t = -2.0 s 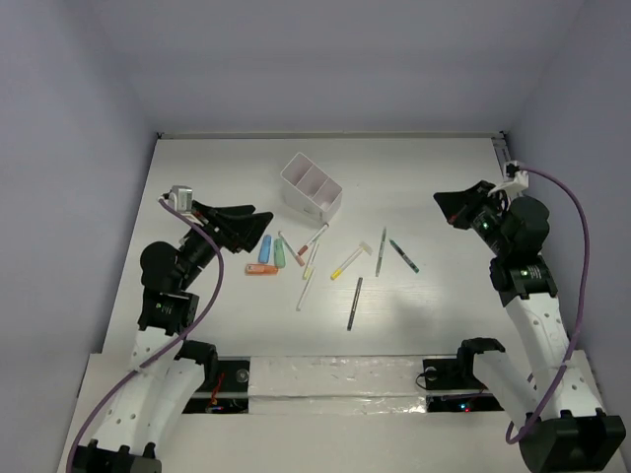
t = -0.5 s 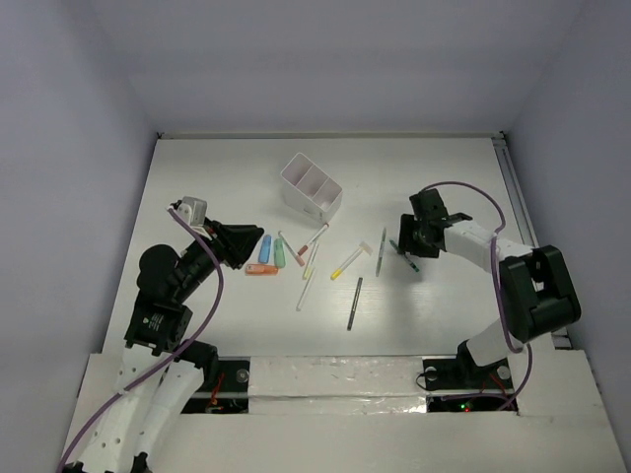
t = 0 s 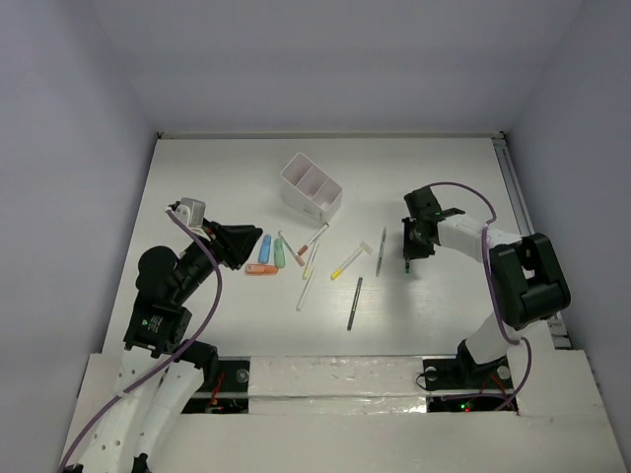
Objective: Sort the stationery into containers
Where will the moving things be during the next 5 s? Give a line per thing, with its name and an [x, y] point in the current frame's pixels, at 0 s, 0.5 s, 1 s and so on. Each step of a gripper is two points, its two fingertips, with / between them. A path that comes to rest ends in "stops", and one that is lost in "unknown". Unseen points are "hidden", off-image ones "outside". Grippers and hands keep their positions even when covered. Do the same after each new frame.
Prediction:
green pen: [406, 251] [405, 253] [373, 213] [333, 239] [322, 248] [320, 253] [317, 254] [308, 253] [303, 255] [304, 259] [304, 260]
robot's left gripper: [256, 226]/[262, 228] [255, 224]/[264, 227] [282, 234]/[285, 235] [308, 242]/[317, 245] [312, 240]/[320, 242] [316, 241]/[322, 242] [322, 243]/[323, 244] [312, 241]/[315, 241] [308, 247]/[310, 248] stops
robot's right gripper: [404, 258]/[407, 258] [405, 258]/[406, 258] [365, 218]/[366, 218] [331, 246]/[332, 246] [321, 254]/[322, 254] [318, 258]/[318, 258] [316, 261]/[316, 260] [329, 259]/[329, 259] [358, 240]/[358, 240] [362, 247]/[368, 246] [366, 244]/[370, 243]

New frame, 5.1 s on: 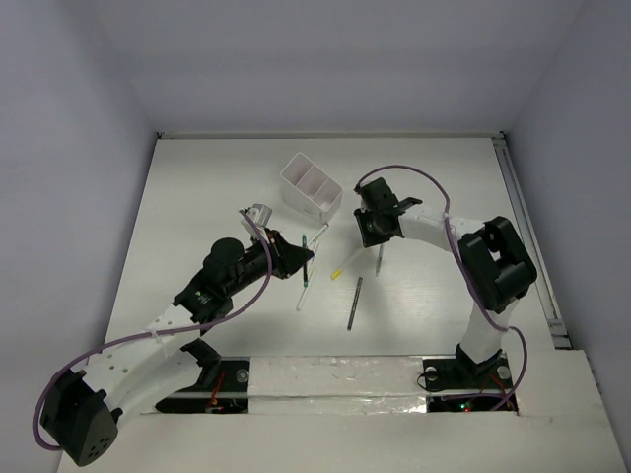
green pen: [305, 260] [305, 261] [307, 261] [313, 264] stops
clear pen cap: [366, 247] [366, 246] [367, 244] [349, 198] [322, 220] [316, 226] stops
robot's left gripper: [310, 251]/[312, 252] [310, 251]/[312, 252] [312, 251]/[314, 252] [318, 255]/[320, 256] stops
robot's right gripper: [366, 244]/[370, 242] [366, 242]/[370, 241] [367, 238]/[369, 238] [347, 189]/[349, 189] [320, 208]/[321, 208] [312, 215]/[314, 215] stops

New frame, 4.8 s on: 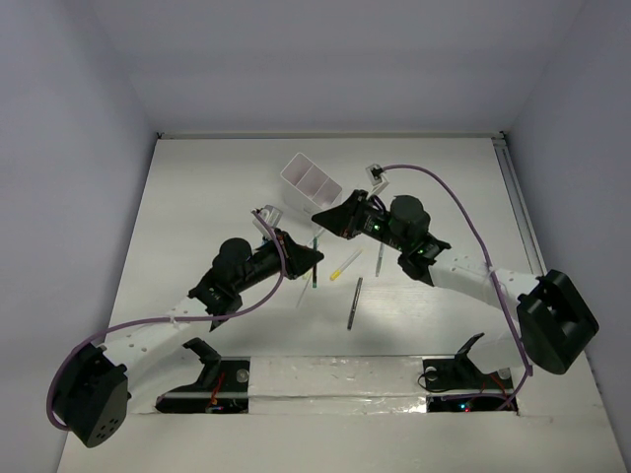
robot's right gripper: [313, 216]/[314, 216] [307, 220]/[309, 220] [310, 221]/[311, 220] [310, 224]/[312, 224] [314, 224]/[315, 223] [311, 226]/[313, 225] [309, 228]/[311, 227] [309, 228]/[311, 227] [308, 229]/[310, 228] stops

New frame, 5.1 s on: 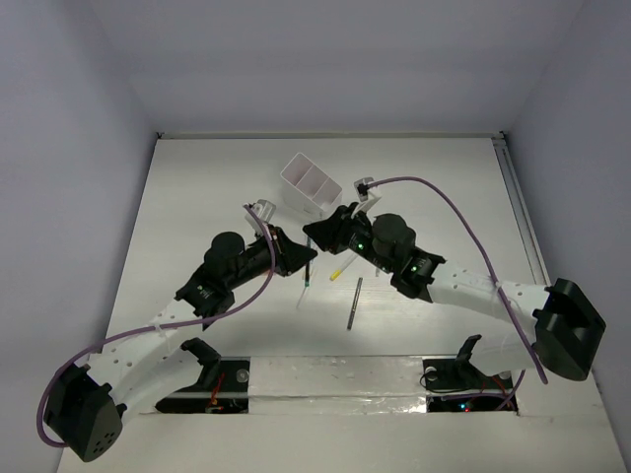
green pen: [308, 259] [310, 256] [310, 275] [352, 282] [364, 276] hidden hidden [364, 276] hidden hidden hidden
clear pen cap: [308, 237] hidden hidden [320, 211] [336, 230] [332, 252] [329, 264] [325, 262] stops
robot's left gripper: [313, 249]/[315, 250] [314, 247]/[316, 248] [303, 240]/[323, 252] [295, 244]/[305, 247] [299, 250]/[305, 251] [313, 245]/[322, 247] [320, 249]/[326, 252] [324, 252]/[327, 254] [324, 255]/[329, 257] [328, 256]/[330, 258] [325, 260]/[327, 261]
robot's right gripper: [302, 229]/[306, 227] [300, 235]/[301, 234] [305, 227]/[307, 227] [311, 208]/[313, 208] [330, 240]/[331, 240] [329, 273]/[329, 272] [321, 274]/[321, 274] [316, 271]/[317, 270] [318, 273]/[318, 273] [316, 271]/[316, 271] [324, 276]/[326, 270]

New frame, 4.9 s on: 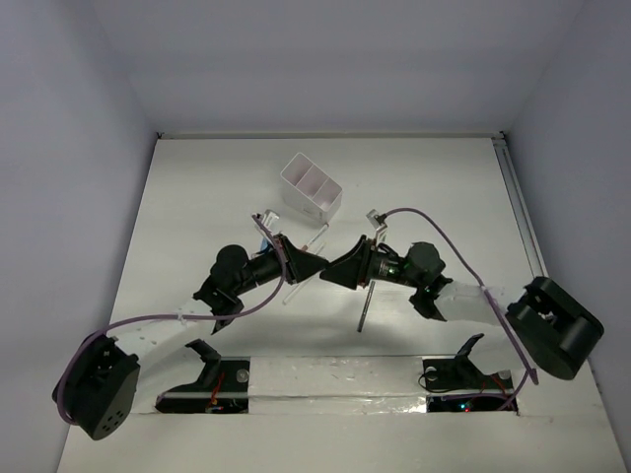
green pen: hidden [364, 276] [364, 276] [364, 276] [364, 276] [364, 277] [365, 278] [366, 280] [369, 273] [351, 259] [335, 260]
clear pen cap: [324, 264] [323, 271] [326, 287] [330, 298] [336, 300] [339, 301] stops
black pen: [366, 306] [366, 306] [366, 306] [366, 306] [366, 306] [366, 306] [365, 307] [363, 314] [361, 318] stops
robot's left gripper: [326, 259]/[328, 260] [327, 264]/[329, 266] [327, 265]/[329, 266] [332, 294]/[336, 295] [331, 295]/[337, 295] [329, 294]/[336, 294] [324, 281]/[331, 282] [321, 279]/[328, 280] [321, 279]/[328, 279] [324, 280]/[332, 281] [324, 267]/[334, 268]
robot's right gripper: [319, 274]/[320, 269] [325, 270]/[330, 263] [332, 270]/[339, 264] [351, 267]/[356, 265] [350, 279]/[364, 273] [348, 274]/[358, 267] [352, 277]/[358, 272] [356, 277]/[358, 275] [361, 269]/[362, 268] [349, 245]/[350, 245] [333, 251]/[333, 251]

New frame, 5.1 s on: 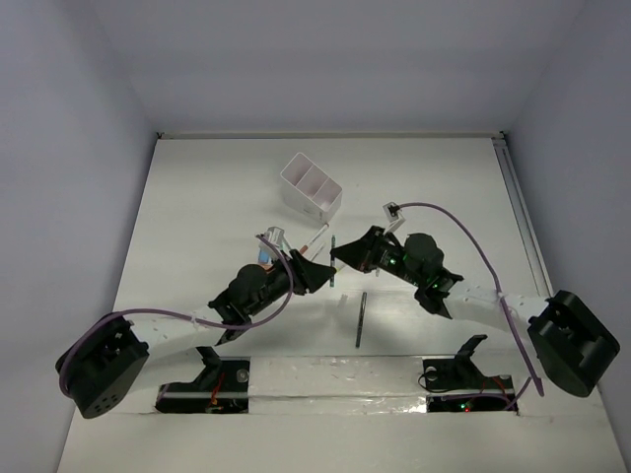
green pen: [332, 261] [325, 266] [320, 269] [306, 267] [300, 267] [300, 267] [299, 269] [298, 270] [301, 272] [308, 272] [310, 266]
clear pen cap: [342, 303] [342, 303] [342, 303] [342, 303] hidden [342, 302] [342, 300] [342, 299] [331, 259] [315, 224] [314, 227]
robot's left gripper: [325, 267]/[334, 268] [329, 267]/[333, 267] [328, 270]/[330, 271] [309, 268]/[311, 269] [304, 267]/[307, 267] [305, 269]/[308, 270] [304, 269]/[306, 270] [302, 271]/[305, 272] [306, 274]/[308, 276] [312, 274]/[315, 275] [314, 268]/[317, 269]
robot's right gripper: [330, 250]/[331, 250] [323, 256]/[323, 256] [323, 255]/[328, 256] [342, 284]/[342, 284] [335, 304]/[347, 302] [337, 301]/[348, 300] [340, 300]/[344, 299] [340, 297]/[341, 297] [331, 250]/[332, 250] [314, 211]/[315, 211] [313, 215]/[314, 215]

